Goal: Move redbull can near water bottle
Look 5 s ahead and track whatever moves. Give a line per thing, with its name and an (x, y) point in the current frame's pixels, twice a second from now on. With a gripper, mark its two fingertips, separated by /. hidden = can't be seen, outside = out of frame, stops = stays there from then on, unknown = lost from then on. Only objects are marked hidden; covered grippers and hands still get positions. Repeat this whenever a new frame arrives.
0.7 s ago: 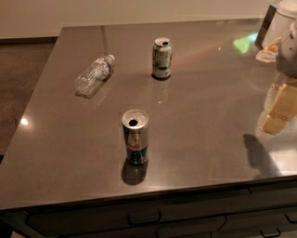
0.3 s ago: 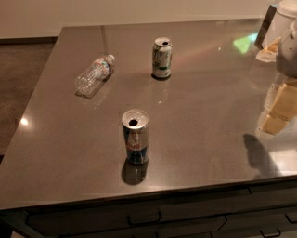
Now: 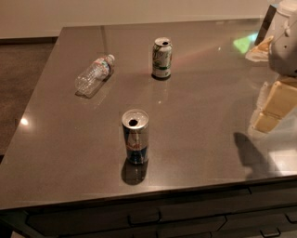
blue and silver Red Bull can: (136, 137) (136, 137) (136, 137) (136, 137) (136, 137) (136, 137) (136, 137) (136, 136) (133, 123) (123, 103) (107, 89)
robot gripper: (246, 56)/(253, 134) (211, 60)/(221, 136) (176, 68)/(188, 143) (148, 78)/(161, 152) (137, 86)/(153, 158) (131, 90)/(149, 163) (126, 104)/(139, 156) (123, 115)/(129, 145) (122, 102)/(125, 128) (113, 81)/(113, 103) (98, 68)/(96, 87)

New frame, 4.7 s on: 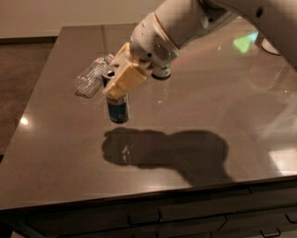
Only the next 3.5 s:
blue and silver Red Bull can: (115, 94) (103, 87) (92, 79) (86, 76) (90, 79) (94, 80) stops
robot gripper: (105, 72)/(105, 93) (94, 66)/(92, 84) (82, 59)/(79, 76) (77, 57)/(73, 72) (82, 62)/(78, 76) (85, 63)/(81, 77) (90, 56)/(80, 82) (94, 51)/(78, 87)

